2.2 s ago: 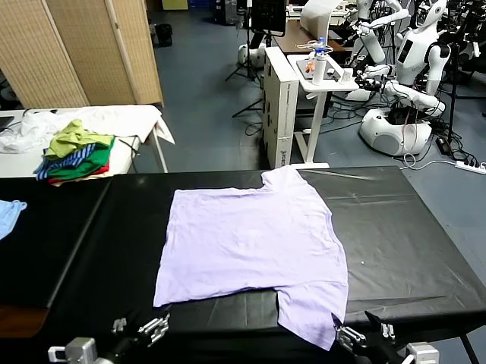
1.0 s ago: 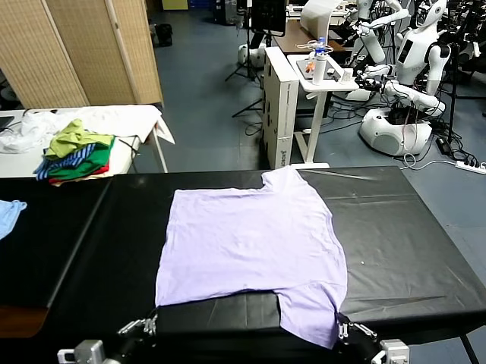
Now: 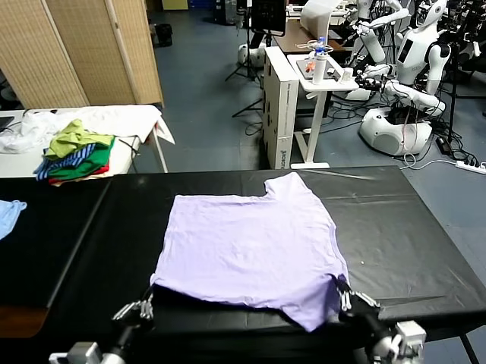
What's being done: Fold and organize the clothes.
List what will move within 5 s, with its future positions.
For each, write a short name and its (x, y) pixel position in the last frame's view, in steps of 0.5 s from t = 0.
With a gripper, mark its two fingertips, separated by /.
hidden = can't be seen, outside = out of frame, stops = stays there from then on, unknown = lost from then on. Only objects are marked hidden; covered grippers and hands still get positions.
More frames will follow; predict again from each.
lavender T-shirt: (255, 249) (253, 236) (252, 232) (252, 232) (252, 234) (248, 243) (245, 252) (241, 261) stops
robot's left gripper: (156, 283)/(159, 283) (156, 261)/(159, 260) (157, 254)/(160, 254) (144, 261)/(174, 260) (142, 277)/(171, 275) (157, 278)/(159, 278) (142, 300)/(145, 300) (119, 318)/(145, 316) (130, 276)/(163, 272) (142, 225)/(169, 223) (147, 215)/(173, 213)
robot's right gripper: (328, 255)/(325, 255) (323, 230)/(320, 231) (327, 233)/(310, 235) (347, 257)/(317, 261) (334, 263)/(327, 264) (338, 276)/(335, 276) (337, 293)/(334, 294) (350, 287)/(317, 294) (344, 227)/(314, 231) (325, 202)/(299, 205) (317, 203)/(292, 206)

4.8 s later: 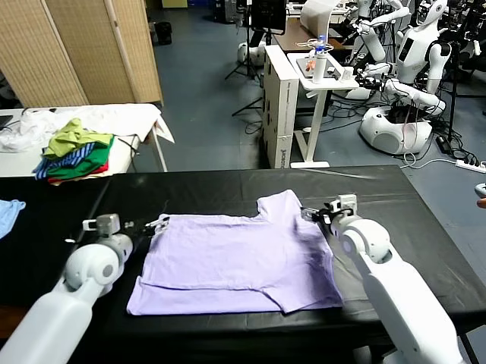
lavender T-shirt: (241, 261) (241, 261) (241, 261) (241, 261) (239, 257) (238, 264) (237, 271) (238, 276) stops
robot's left gripper: (146, 217)/(172, 215) (149, 214)/(175, 212) (161, 215)/(170, 214) (165, 213)/(168, 213) (157, 213)/(160, 213) (150, 230)/(152, 230) (144, 248)/(147, 248) (144, 266)/(147, 266) (140, 276)/(144, 276) (121, 281)/(155, 279) (141, 260)/(170, 256)
robot's right gripper: (320, 202)/(295, 205) (313, 203)/(291, 206) (303, 206)/(297, 206) (303, 197)/(300, 197) (309, 204)/(307, 204) (320, 224)/(317, 225) (320, 244)/(318, 245) (320, 257)/(317, 257) (316, 263)/(313, 263) (341, 242)/(312, 246) (337, 233)/(309, 233)

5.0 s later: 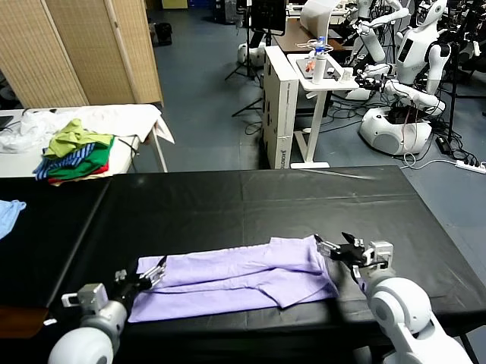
lavender T-shirt: (235, 279) (236, 279) (236, 276) (236, 273) (234, 273) (231, 272) (228, 271) (201, 270) (168, 268) (185, 266) (195, 266)
robot's left gripper: (141, 260)/(170, 256) (147, 262)/(161, 260) (154, 257)/(157, 256) (137, 256)/(161, 253) (128, 270)/(157, 263) (131, 278)/(156, 270) (146, 272)/(150, 270) (94, 264)/(99, 264) (84, 253)/(89, 253) (168, 247)/(172, 247) (207, 250)/(211, 250)
robot's right gripper: (337, 233)/(309, 233) (319, 236)/(307, 236) (318, 234)/(315, 234) (336, 233)/(308, 234) (341, 235)/(312, 237) (340, 236)/(311, 237) (339, 235)/(311, 236) (337, 236)/(309, 237) (339, 240)/(310, 241) (339, 244)/(310, 245) (338, 247)/(309, 247)

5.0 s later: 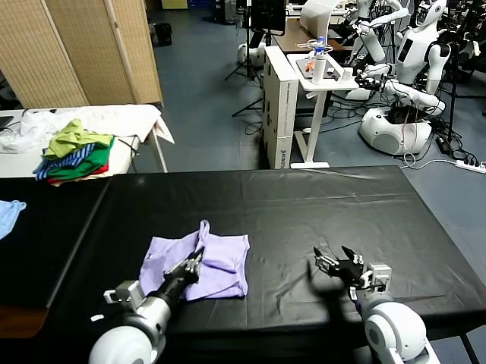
lavender T-shirt: (195, 266) (196, 266) (196, 266) (196, 267) (196, 267) (197, 267) (200, 268) (200, 268) (199, 267) (197, 266) (153, 263)
robot's left gripper: (207, 250)/(211, 250) (213, 248)/(216, 248) (219, 252)/(235, 249) (186, 244)/(213, 241) (159, 249)/(189, 245) (149, 252)/(179, 248) (143, 255)/(172, 249) (144, 265)/(170, 256) (158, 264)/(166, 259) (153, 257)/(157, 256) (92, 239)/(98, 239)
robot's right gripper: (338, 247)/(309, 247) (336, 248)/(307, 249) (325, 249)/(297, 252) (278, 247)/(252, 258) (240, 251)/(215, 267) (232, 262)/(229, 263) (258, 248)/(231, 261) (278, 243)/(250, 254) (281, 243)/(253, 253) (285, 243)/(257, 253) (286, 244)/(259, 253)

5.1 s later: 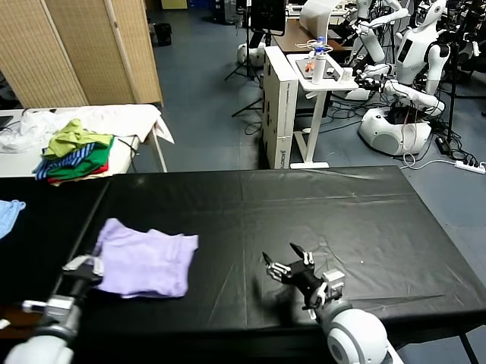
lavender T-shirt: (142, 262) (77, 249) (111, 255) (144, 260) (164, 263) (172, 263) (193, 261) (218, 258) (223, 257) stops
robot's left gripper: (70, 231)/(75, 232) (91, 228)/(96, 229) (176, 238)/(180, 238) (194, 245)/(222, 243) (165, 240)/(196, 238) (153, 242)/(184, 240) (150, 244)/(181, 242) (141, 247)/(173, 245) (128, 278)/(162, 276) (121, 308)/(158, 306) unknown
robot's right gripper: (286, 245)/(258, 253) (288, 251)/(260, 259) (288, 257)/(260, 266) (262, 262)/(235, 269) (223, 257)/(198, 264) (221, 260)/(219, 261) (265, 249)/(262, 250) (299, 240)/(272, 250) (328, 254)/(296, 264) (357, 288)/(319, 294) unknown

